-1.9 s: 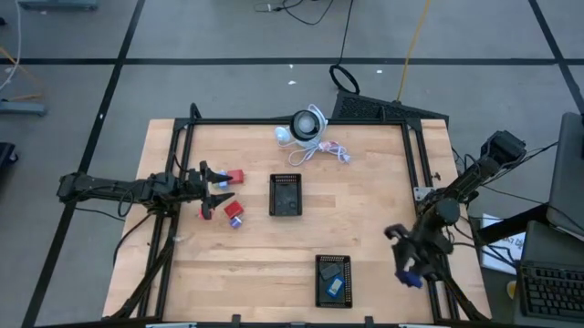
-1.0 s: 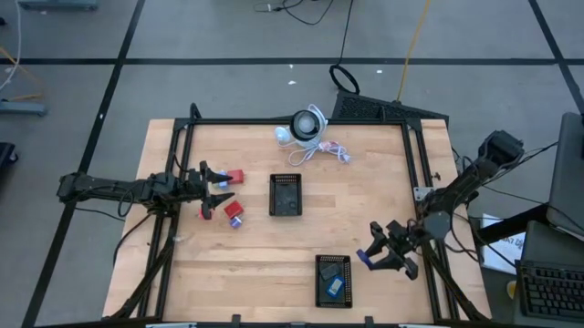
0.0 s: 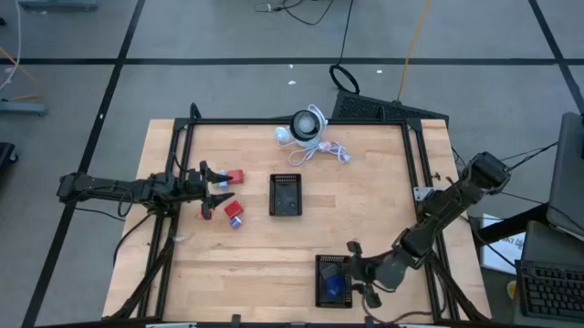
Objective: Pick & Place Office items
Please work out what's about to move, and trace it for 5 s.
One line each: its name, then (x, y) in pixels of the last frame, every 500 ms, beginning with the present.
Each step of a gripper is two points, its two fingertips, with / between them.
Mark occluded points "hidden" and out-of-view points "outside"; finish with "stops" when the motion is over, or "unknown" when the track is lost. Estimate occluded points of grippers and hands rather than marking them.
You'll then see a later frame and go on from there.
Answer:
robot's right gripper: (338, 290)/(335, 280) (334, 283)/(332, 273) (334, 283)/(332, 273) (334, 283)/(332, 273) (339, 292)/(335, 279) (344, 290)/(337, 274) (377, 275)/(366, 260) (387, 250)/(376, 236) (398, 244)/(386, 230) (398, 245)/(386, 232) (396, 251)/(384, 238)

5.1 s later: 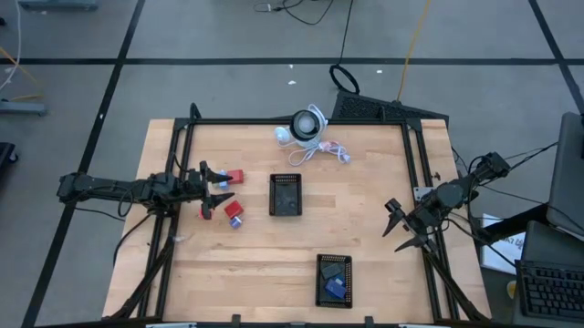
pink stamp: (205, 212) (205, 212) (205, 212) (205, 212) hidden hidden hidden hidden hidden hidden (235, 207)
robot's left gripper: (233, 178)/(235, 193) (231, 171)/(234, 186) (227, 164)/(228, 177) (232, 176)/(229, 186) (217, 205)/(222, 217) (200, 206)/(207, 219) (199, 206)/(207, 219) (198, 208)/(206, 220) (204, 210)/(208, 221) (225, 209)/(230, 218) (227, 208)/(231, 215)

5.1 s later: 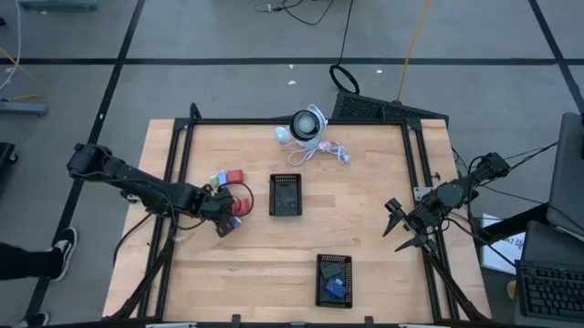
pink stamp: (235, 207) (252, 198) (275, 186) (284, 181) (284, 183) (285, 185) stops
robot's left gripper: (228, 208)/(231, 214) (252, 195)/(255, 203) (280, 181)/(282, 190) (287, 178)/(291, 185) (286, 182)/(289, 189) (285, 183)/(289, 189) (286, 180)/(293, 191) (265, 168)/(273, 179) (221, 168)/(232, 172) (212, 174)/(228, 178) (210, 180)/(225, 182)

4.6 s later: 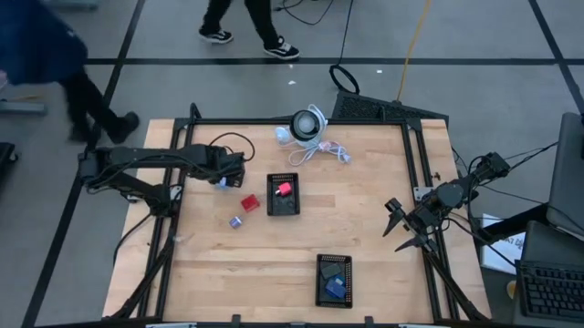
robot's left gripper: (211, 174)/(228, 178) (211, 181)/(226, 183) (217, 183)/(229, 184) (217, 184)/(229, 187) (222, 183)/(232, 186) (224, 189)/(233, 191) (229, 191)/(237, 193) (229, 188)/(240, 189) (227, 188)/(237, 189) stops

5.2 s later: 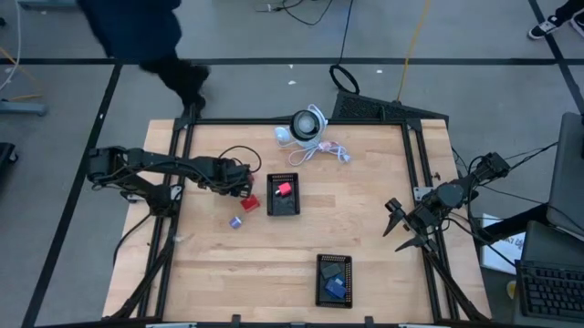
light blue stamp: hidden hidden hidden hidden hidden hidden (277, 187) (278, 191) (280, 196) (283, 203) (282, 203)
red block: (246, 178) (246, 178) (246, 178) (246, 178) hidden hidden hidden hidden hidden (257, 173) (257, 173)
robot's left gripper: (227, 188)/(234, 190) (227, 188)/(235, 190) (227, 187)/(235, 190) (228, 186)/(234, 188) (231, 183)/(237, 185) (256, 175)/(261, 179) (274, 187)/(277, 193) (272, 191)/(277, 194) (278, 199)/(282, 205) stops

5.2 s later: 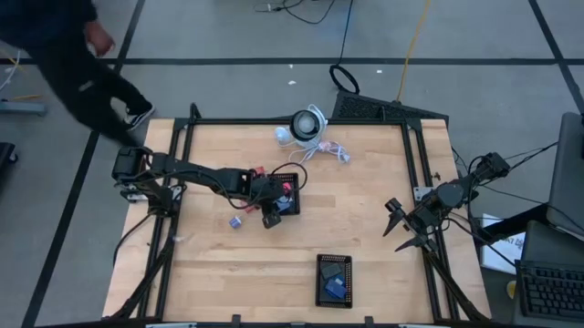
robot's left gripper: (277, 201)/(279, 208) (278, 199)/(281, 207) (267, 185)/(270, 191) (227, 171)/(237, 179) (221, 176)/(233, 184) (215, 183)/(228, 187) (211, 185)/(225, 187) stops

